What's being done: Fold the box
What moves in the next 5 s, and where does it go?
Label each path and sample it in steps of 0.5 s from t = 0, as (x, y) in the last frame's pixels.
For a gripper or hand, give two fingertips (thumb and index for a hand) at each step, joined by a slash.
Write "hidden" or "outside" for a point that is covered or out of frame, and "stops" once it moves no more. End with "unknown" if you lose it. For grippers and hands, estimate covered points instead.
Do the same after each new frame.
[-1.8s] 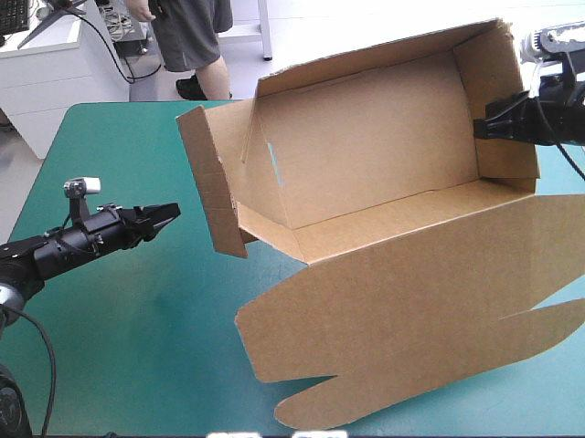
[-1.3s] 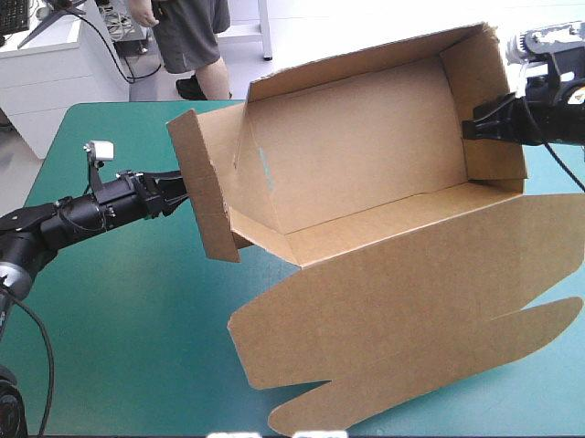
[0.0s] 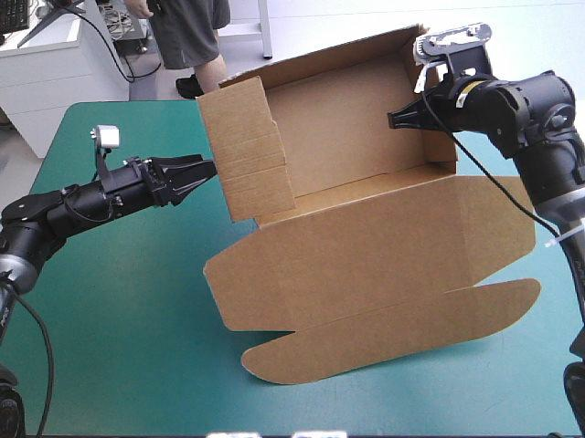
brown cardboard box: (358, 214) (355, 217) (356, 211) (340, 207) (336, 226) (334, 248) (324, 279) (318, 293) (312, 293) (311, 287) (311, 287)
left gripper: (218, 169)/(204, 159) (240, 176)/(227, 165) (262, 157)/(246, 157) (243, 162)/(229, 160) (238, 174)/(225, 172) (234, 187)/(222, 186) (236, 206)/(225, 204) (243, 216)/(226, 213) (250, 218)/(220, 213) (241, 219)/(210, 208) (213, 225)/(193, 200)
right gripper: (422, 111)/(437, 110) (414, 114)/(429, 113) (416, 111)/(431, 110) (404, 111)/(419, 110) (402, 129)/(416, 128) (402, 150)/(415, 149) (389, 182)/(401, 180) (379, 198)/(394, 195) (363, 207)/(395, 201) (357, 202)/(403, 195) (368, 187)/(411, 180)
person's hand: (153, 14)/(144, 19) (153, 14)/(144, 19) (148, 11)/(140, 17) (154, 13)/(145, 19) (155, 16)/(147, 22) (155, 19)/(147, 24) (156, 21)/(148, 26) (154, 21)/(146, 27) (154, 22)/(145, 27) (160, 23)/(152, 28) (176, 24)/(169, 31)

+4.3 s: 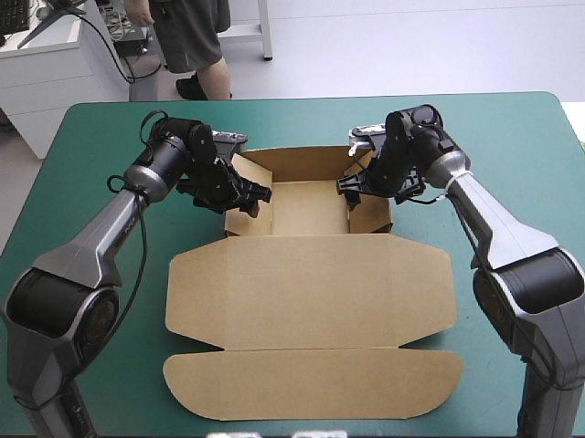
brown cardboard box: (311, 287) (311, 287) (311, 287) (311, 287) (311, 287) (339, 270) (385, 244) (430, 217) (448, 221) (467, 226) (478, 228)
left gripper: (254, 216)/(218, 212) (226, 222)/(201, 204) (199, 228)/(185, 197) (171, 326)/(164, 287) (162, 394)/(154, 353) (161, 405)/(153, 364) (161, 405)/(153, 364) (162, 405)/(154, 364) (163, 401)/(155, 360) (164, 397)/(156, 355) (165, 394)/(157, 350)
right gripper: (352, 209)/(399, 202) (363, 194)/(407, 187) (373, 179)/(415, 172) (374, 176)/(415, 170) (364, 193)/(405, 186) (393, 183)/(427, 177) (443, 156)/(465, 152) (492, 129)/(504, 127) (520, 117)/(535, 117) (548, 106)/(566, 108) (547, 123)/(580, 127)
person's hand: (153, 22)/(144, 27) (169, 23)/(161, 30) (185, 25)/(177, 32) (186, 26)/(178, 33) (182, 26)/(175, 33) (180, 25)/(173, 32) (178, 24)/(171, 31) stops

